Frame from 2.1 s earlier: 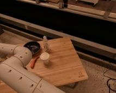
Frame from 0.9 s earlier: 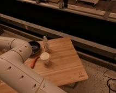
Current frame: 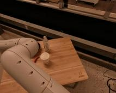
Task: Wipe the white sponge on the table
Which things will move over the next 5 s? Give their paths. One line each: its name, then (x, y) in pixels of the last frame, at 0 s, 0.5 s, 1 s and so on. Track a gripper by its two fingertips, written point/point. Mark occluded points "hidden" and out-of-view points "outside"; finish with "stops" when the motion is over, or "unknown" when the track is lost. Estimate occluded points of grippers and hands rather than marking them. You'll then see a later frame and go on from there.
robot gripper: (9, 61)/(11, 58) (16, 61)/(19, 58) (20, 63)/(23, 60) (21, 64)/(24, 61) (20, 63)/(23, 60) (13, 63)/(15, 60) outside outside outside outside (24, 66)/(27, 62)

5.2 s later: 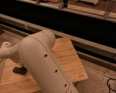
black rectangular eraser: (20, 70) (20, 71) (20, 71) (21, 71) hidden hidden hidden hidden (27, 72) hidden hidden
robot gripper: (24, 66)/(27, 62) outside outside outside (9, 71)/(12, 67) (14, 71)/(17, 67) (15, 70)/(18, 67) (12, 70)/(15, 67) outside outside (14, 75)/(18, 71)

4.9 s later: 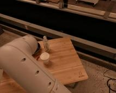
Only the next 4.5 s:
black rectangular eraser: hidden (34, 74) (36, 74) (38, 75) stops
robot gripper: (13, 75)/(16, 71) (19, 74)/(24, 69) (18, 74)/(22, 69) (11, 74)/(15, 70) outside outside outside outside outside outside

